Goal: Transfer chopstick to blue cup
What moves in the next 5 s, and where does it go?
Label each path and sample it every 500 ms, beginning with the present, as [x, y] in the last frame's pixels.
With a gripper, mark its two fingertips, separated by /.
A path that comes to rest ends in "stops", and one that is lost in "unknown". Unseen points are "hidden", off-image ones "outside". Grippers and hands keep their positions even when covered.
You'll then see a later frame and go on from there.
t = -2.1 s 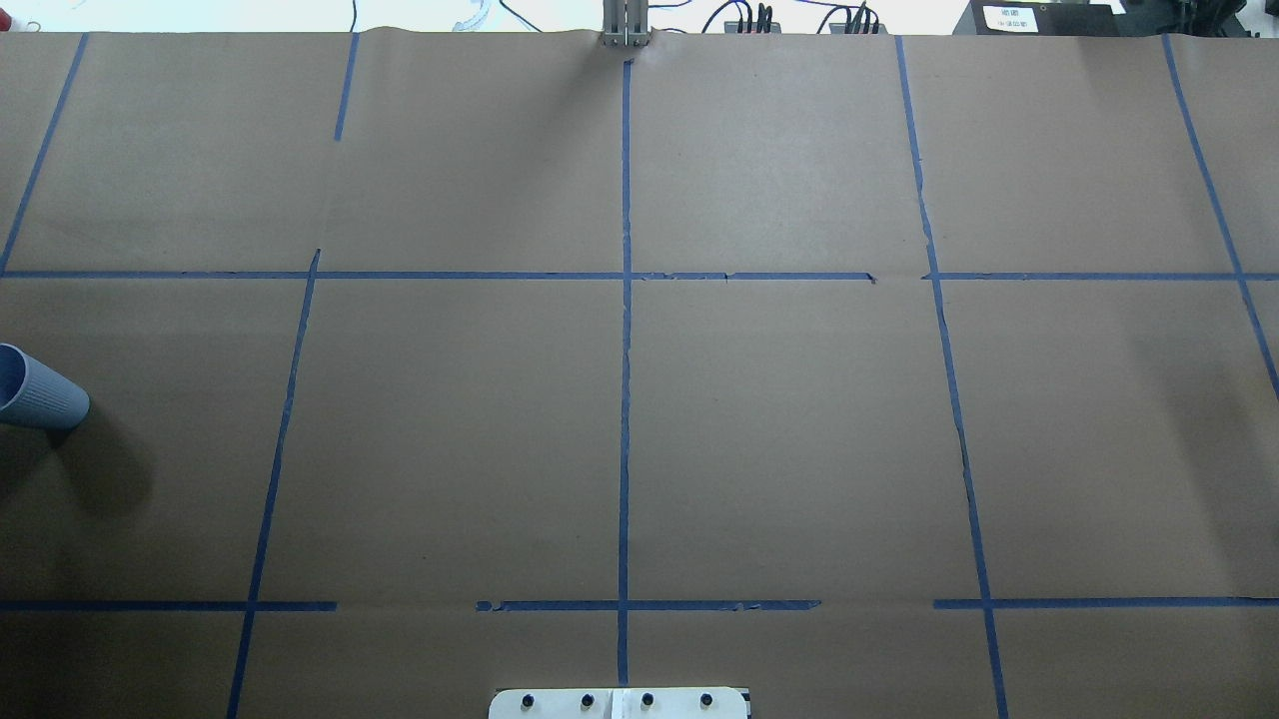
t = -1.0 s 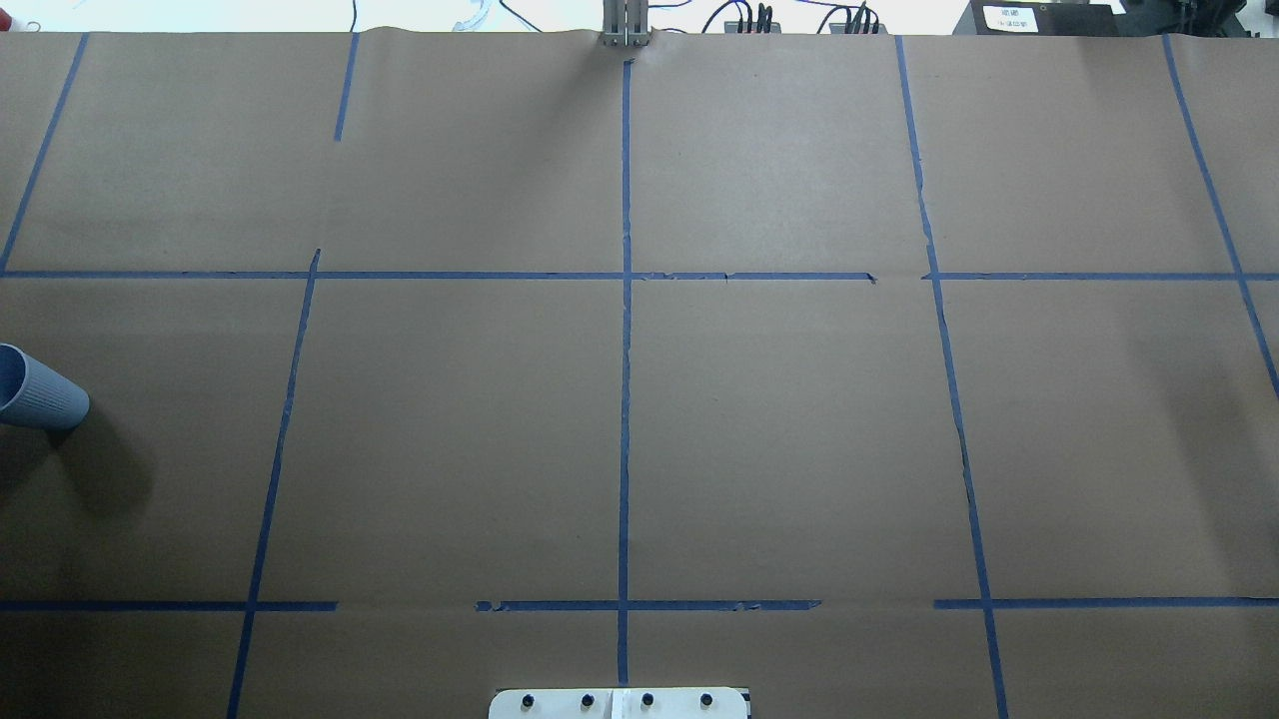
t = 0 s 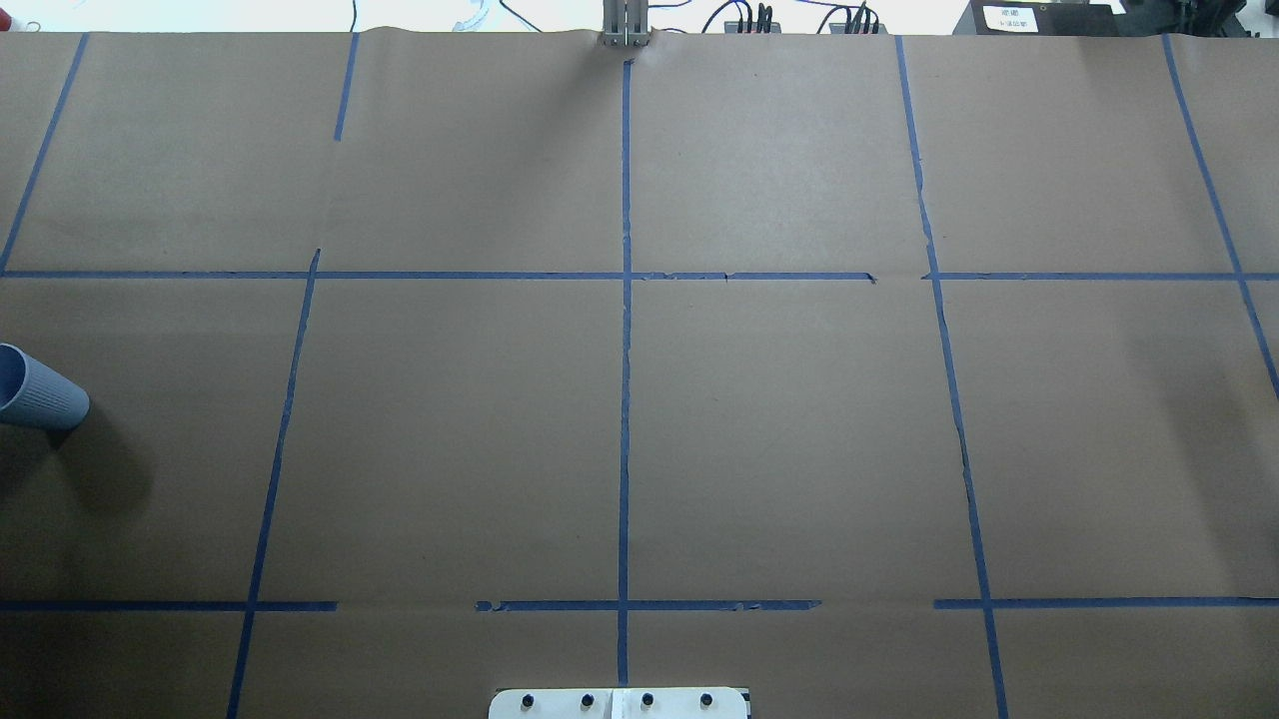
blue cup: [32, 389] [32, 389] [32, 389] [132, 373] [262, 351] [391, 330] [496, 331] [590, 343] [621, 356] stops
robot's left gripper: outside outside outside outside [43, 366]/[49, 366] [314, 325]/[318, 323] [533, 344]/[537, 342] [577, 356]/[581, 354] [586, 360]/[593, 357] [568, 352]/[622, 326] [458, 308]/[533, 264]

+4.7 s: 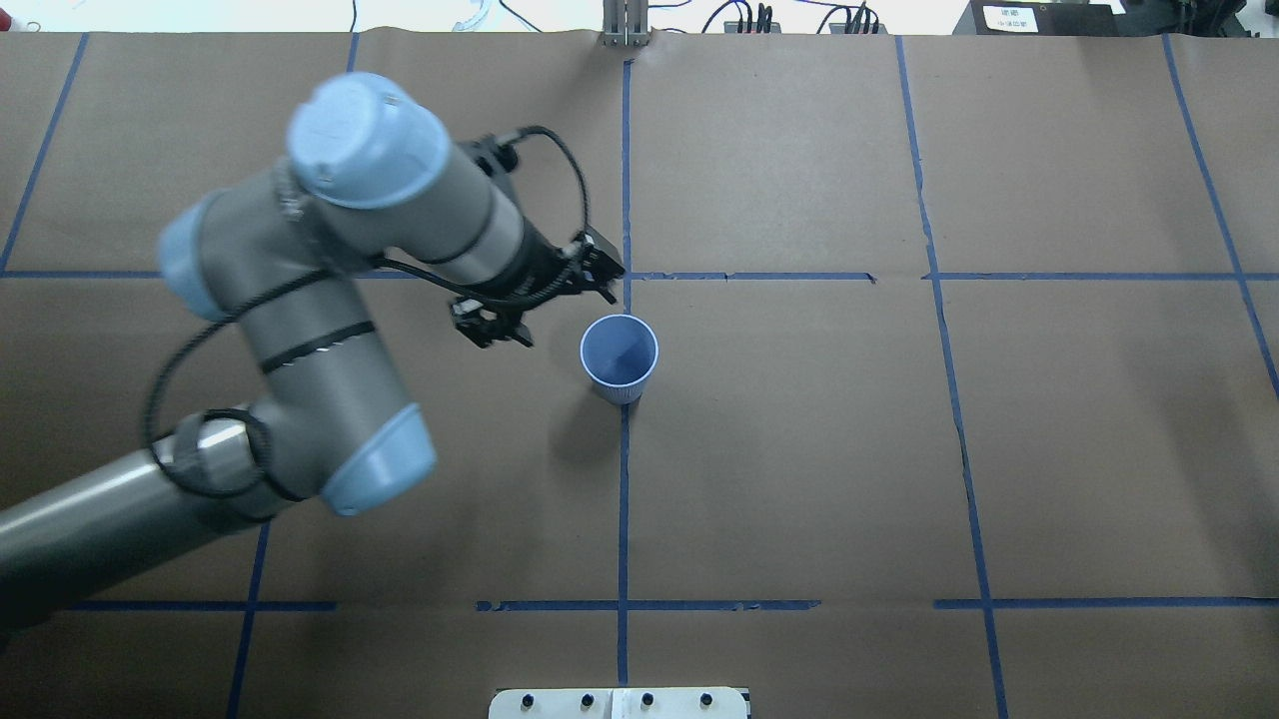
robot's left gripper: [514, 330]/[589, 289] [439, 301]/[514, 255] [414, 300]/[488, 253] [330, 263]/[406, 223] [300, 253]/[377, 214] [301, 252]/[378, 213] [303, 253]/[380, 214] [301, 252]/[378, 214] [283, 258]/[361, 220] stops
robot's right gripper: outside outside outside outside outside outside outside outside outside [1033, 247]/[1041, 253] [774, 266]/[782, 272]

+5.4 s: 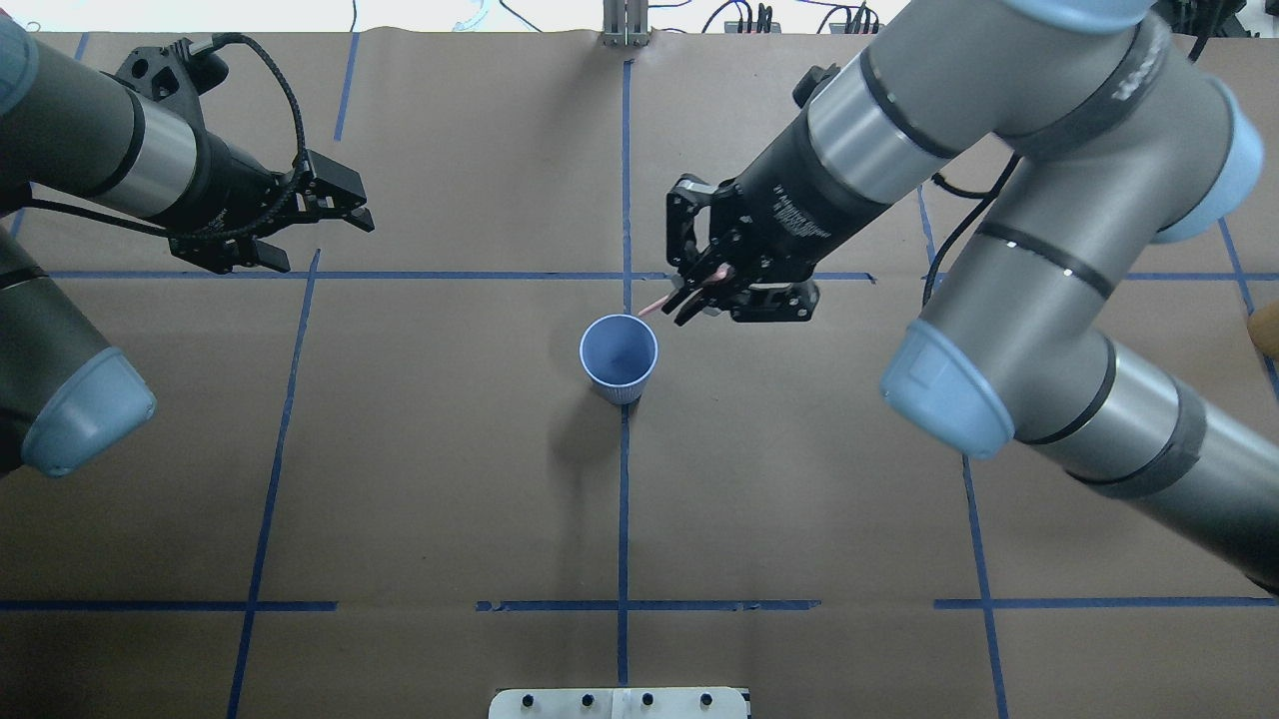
pink chopstick: [681, 292] [653, 306] [645, 317] [644, 353] [643, 375] stops
robot's left gripper: [291, 261]/[368, 224] [288, 264]/[365, 226] [288, 264]/[365, 226] [264, 272]/[342, 240] [108, 281]/[192, 272] outside outside outside outside outside outside
robot's right gripper: [670, 309]/[678, 316] [634, 322]/[641, 329] [618, 323]/[633, 337] [610, 267]/[671, 327] [829, 155]/[900, 220] [1096, 188]/[1173, 203] outside outside outside outside outside

